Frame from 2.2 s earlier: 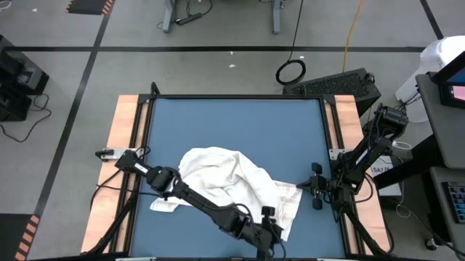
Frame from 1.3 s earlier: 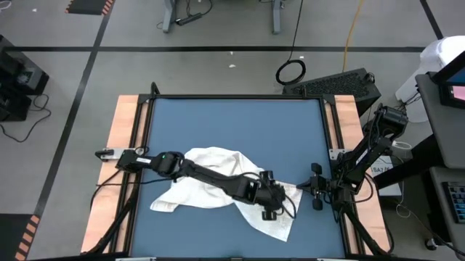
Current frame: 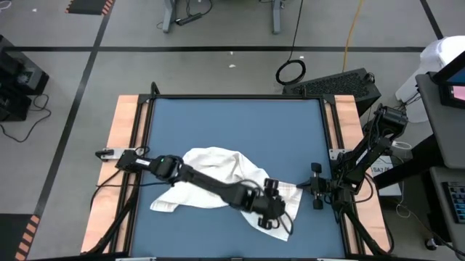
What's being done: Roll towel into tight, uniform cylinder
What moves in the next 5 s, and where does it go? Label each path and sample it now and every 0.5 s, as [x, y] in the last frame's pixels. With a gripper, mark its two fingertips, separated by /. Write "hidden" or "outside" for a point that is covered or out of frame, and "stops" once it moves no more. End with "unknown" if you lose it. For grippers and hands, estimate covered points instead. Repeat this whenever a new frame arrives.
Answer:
robot's left gripper: [282, 197]/[281, 207] [281, 215]/[276, 224] [280, 213]/[276, 223] [285, 221]/[282, 226] [285, 235]/[284, 236] [286, 235]/[285, 242] [281, 228]/[278, 238] [272, 194]/[270, 204] [279, 178]/[278, 189] [295, 187]/[294, 198] [278, 159]/[276, 169]
robot's right gripper: [297, 186]/[297, 186] [296, 186]/[296, 186] [297, 185]/[297, 185] [297, 185]/[297, 185] [297, 185]/[297, 185] [297, 185]/[297, 185] [297, 186]/[297, 186] [296, 187]/[296, 183] [297, 190]/[297, 183] [293, 197]/[294, 190] [287, 199]/[288, 194]

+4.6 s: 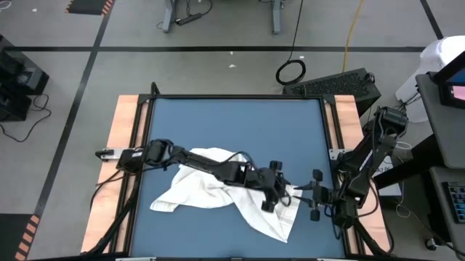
white towel with plaid pattern: [232, 190] [232, 190] [232, 190] [232, 190] [232, 190] [232, 189] [231, 184] [229, 179] [232, 182] stops
robot's left gripper: [292, 182]/[290, 193] [276, 155]/[274, 164] [258, 141]/[258, 149] [269, 160]/[269, 169] [232, 147]/[234, 157] [198, 148]/[201, 155] [201, 142]/[201, 143] [192, 143]/[192, 144] [187, 152]/[187, 153] [188, 162]/[190, 169] [203, 148]/[206, 158]
robot's right gripper: [293, 195]/[293, 189] [285, 200]/[286, 196] [281, 200]/[281, 198] [282, 200]/[282, 199] [282, 199]/[282, 199] [281, 196]/[281, 195] [278, 186]/[278, 186] [280, 182]/[280, 182] [287, 182]/[287, 182] [291, 181]/[291, 181] [291, 181]/[291, 181]

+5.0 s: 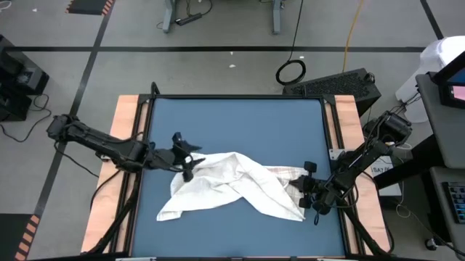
robot's left gripper: [203, 148]/[206, 158] [205, 151]/[208, 160] [208, 185]/[208, 186] [201, 172]/[205, 182] [171, 158]/[175, 164] [171, 162]/[178, 172] [180, 170]/[181, 170] [188, 167]/[188, 168] [194, 171]/[192, 180] [191, 155]/[191, 155] [191, 152]/[191, 152]

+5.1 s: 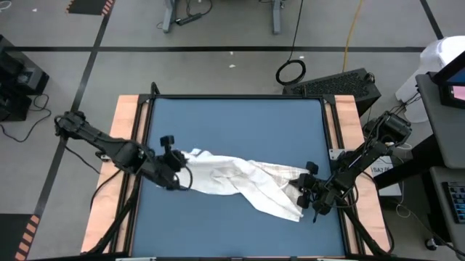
robot's left gripper: [190, 159]/[190, 160] [182, 144]/[182, 144] [191, 139]/[191, 139] [187, 140]/[189, 149] [195, 172]/[198, 184] [188, 192]/[191, 203] [188, 195]/[190, 201] [169, 198]/[171, 204] [164, 189]/[166, 194] [169, 182]/[169, 182] [188, 211]/[189, 216]

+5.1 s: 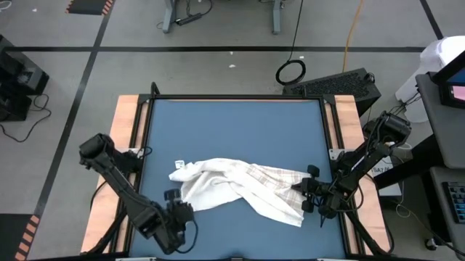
white towel with plaid pattern: [239, 189] [239, 189] [239, 189] [238, 189] [238, 189] [238, 186] [238, 177] [238, 177] [238, 177] [235, 181] [234, 182]
robot's left gripper: [188, 210]/[189, 219] [176, 188]/[181, 200] [179, 171]/[184, 179] [185, 168]/[189, 173] [181, 178]/[185, 186] [190, 162]/[191, 166] [204, 128]/[204, 129] [190, 118]/[193, 127] [191, 152]/[195, 160] [187, 186]/[187, 187] [178, 187]/[182, 192]

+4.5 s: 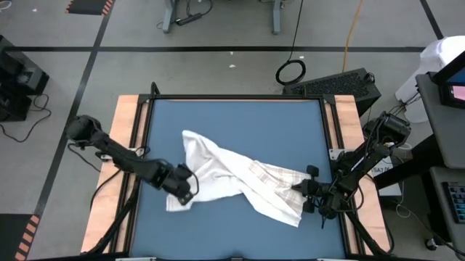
robot's left gripper: [187, 186]/[187, 187] [178, 187]/[182, 192] [182, 159]/[189, 167] [187, 153]/[188, 154] [176, 139]/[177, 140] [173, 140]/[179, 148] [188, 117]/[194, 124] [196, 119]/[205, 128] [196, 123]/[203, 131] [197, 125]/[197, 125] [194, 128]/[197, 132]
robot's right gripper: [293, 189]/[293, 188] [294, 194]/[294, 194] [293, 193]/[294, 193] [293, 194]/[293, 194] [295, 201]/[295, 201] stops

